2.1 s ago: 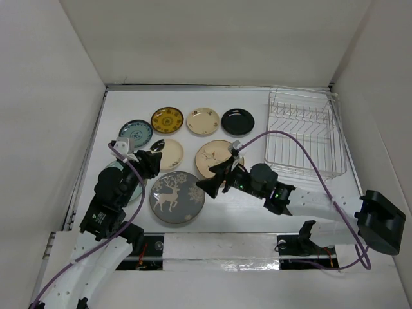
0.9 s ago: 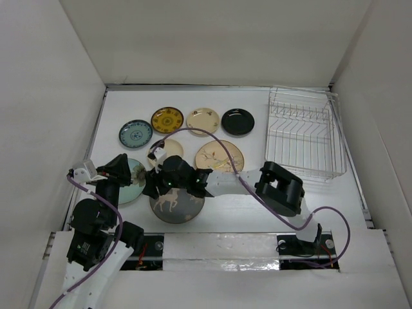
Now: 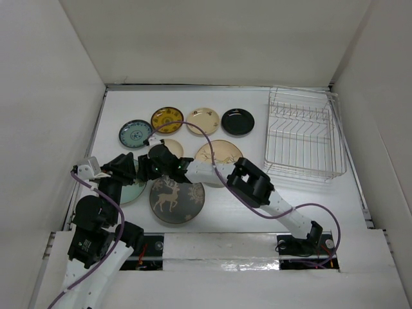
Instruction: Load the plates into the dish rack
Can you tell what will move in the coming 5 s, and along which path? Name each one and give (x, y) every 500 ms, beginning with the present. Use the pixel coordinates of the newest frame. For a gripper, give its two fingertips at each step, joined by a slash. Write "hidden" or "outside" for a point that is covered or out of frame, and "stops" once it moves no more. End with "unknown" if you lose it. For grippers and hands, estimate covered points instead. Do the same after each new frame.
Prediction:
mint green flower plate: (122, 181) (122, 185) (129, 178) (174, 135) (275, 91) (325, 95) hidden hidden hidden hidden (334, 116)
robot's left gripper: (125, 152)/(129, 151) (125, 152)/(130, 151) (123, 153)/(128, 152) (120, 155)/(125, 154) (125, 156)/(132, 155) (128, 156)/(136, 156) (129, 156)/(138, 157) (129, 156)/(137, 157) (129, 156)/(137, 157) (129, 157)/(138, 157) (133, 157)/(133, 157)
robot's right gripper: (138, 176)/(147, 173) (140, 174)/(141, 174) (146, 172)/(146, 172) (182, 126)/(182, 126) (305, 92)/(305, 93) (353, 103)/(354, 103) (363, 92)/(363, 93) (350, 94)/(351, 94) (340, 106)/(344, 106) (329, 87)/(348, 92) (225, 135)/(225, 135)

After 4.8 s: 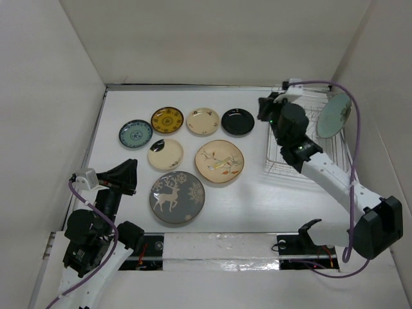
grey reindeer plate: (177, 198) (177, 198) (176, 198) (172, 200) (221, 166) (298, 105) (332, 88) (341, 94) hidden hidden hidden
robot's left gripper: (133, 157)/(134, 157) (137, 155)/(139, 155) (141, 153)/(146, 153) (141, 154)/(145, 154) (136, 155)/(141, 156) stops
robot's right gripper: (260, 98)/(260, 98) (204, 188)/(216, 186) (194, 192)/(201, 192) (195, 193)/(195, 193) (208, 175)/(208, 175) (314, 101)/(314, 101) (347, 93)/(347, 93) (360, 95)/(360, 95) (355, 99)/(355, 99) (354, 98)/(354, 98) (354, 95)/(354, 95)

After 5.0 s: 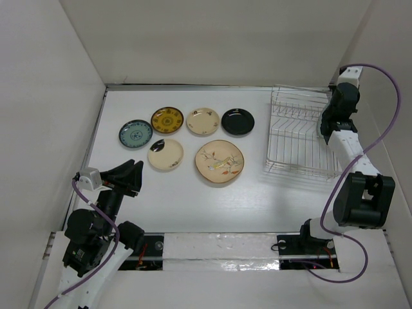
tan bird plate: (220, 162) (220, 162) (220, 162) (220, 162) (220, 162) (220, 162) (218, 160) (213, 159) (210, 168) (235, 133) (302, 100)
robot's left gripper: (135, 158)/(140, 159) (134, 158)/(140, 159) (134, 158)/(140, 158) (134, 158)/(140, 159) (140, 158)/(140, 158) (145, 157)/(145, 157) stops
robot's right gripper: (354, 95)/(354, 95) (346, 99)/(346, 99) (339, 109)/(339, 109) (325, 105)/(342, 113) (292, 101)/(300, 105) (230, 166)/(241, 171) (226, 169)/(235, 178) (226, 169)/(227, 171) (225, 176)/(226, 176) (244, 147)/(246, 147) (321, 107)/(323, 108)

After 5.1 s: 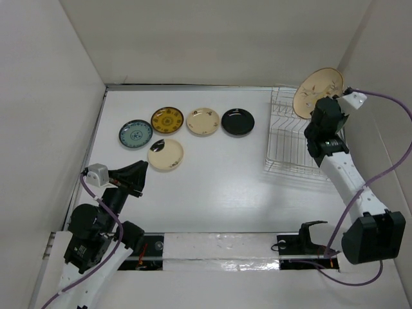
tan bird plate: (318, 93) (323, 96) (323, 99) (323, 102) (321, 106) (320, 109) stops
cream plate with dark patch: (165, 154) (165, 154) (165, 154) (165, 154) (165, 154) (165, 154) (165, 154) (165, 154) (165, 154) (168, 154) (218, 124)
robot's left gripper: (144, 159)/(146, 159) (143, 159)/(145, 160) (143, 159)/(145, 160) (143, 159)/(145, 160) (143, 160)/(145, 160) (143, 159)/(145, 160) (148, 157)/(150, 157) (154, 155)/(154, 155) (153, 155)/(153, 155) stops
robot's right gripper: (330, 104)/(331, 106) (348, 93)/(349, 94) (356, 94)/(357, 95) (335, 91)/(337, 91) (328, 97)/(329, 96) (322, 100)/(338, 101) (293, 85)/(315, 93) (218, 123)/(219, 123) (184, 147)/(194, 147) (181, 150)/(181, 150) (214, 116)/(214, 116)

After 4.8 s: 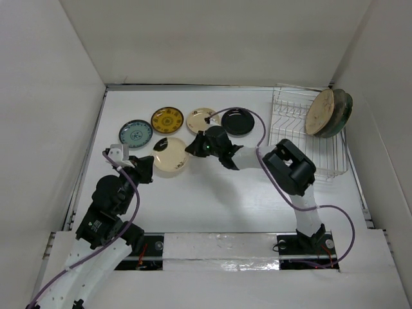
cream plate with dark patch: (170, 154) (273, 89) (319, 95) (314, 110) (312, 113) (310, 116) stops
small black plate: (238, 122) (238, 122) (238, 122) (238, 122) (238, 122) (238, 122) (238, 122) (238, 122) (238, 122) (231, 128) (229, 140)
robot's left gripper: (151, 155)/(152, 155) (147, 159)/(148, 159) stops
robot's right gripper: (187, 148)/(187, 148) (289, 89)/(289, 89) (331, 100)/(331, 100) (331, 106)/(331, 106) (312, 112)/(318, 112) (300, 95)/(300, 95) (244, 107)/(254, 105) (241, 107)/(253, 103) (238, 117)/(250, 113) (242, 125)/(246, 124) (243, 134)/(245, 134)

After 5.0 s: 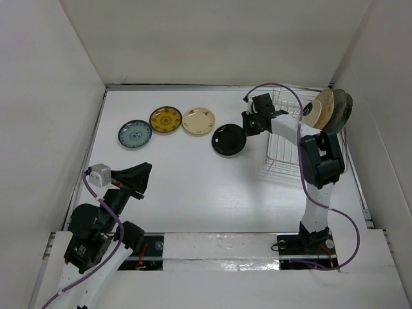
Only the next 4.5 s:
small black plate: (229, 140) (225, 136) (280, 110) (316, 97) hidden (302, 115) stops
robot's right gripper: (243, 134)/(245, 134) (240, 129)/(240, 129) (311, 90)/(312, 91) (333, 98)/(333, 99) (324, 105)/(324, 106) (310, 110)/(312, 111) (295, 96)/(299, 97) (213, 112)/(223, 113) (208, 124)/(212, 125) (219, 122)/(220, 123)

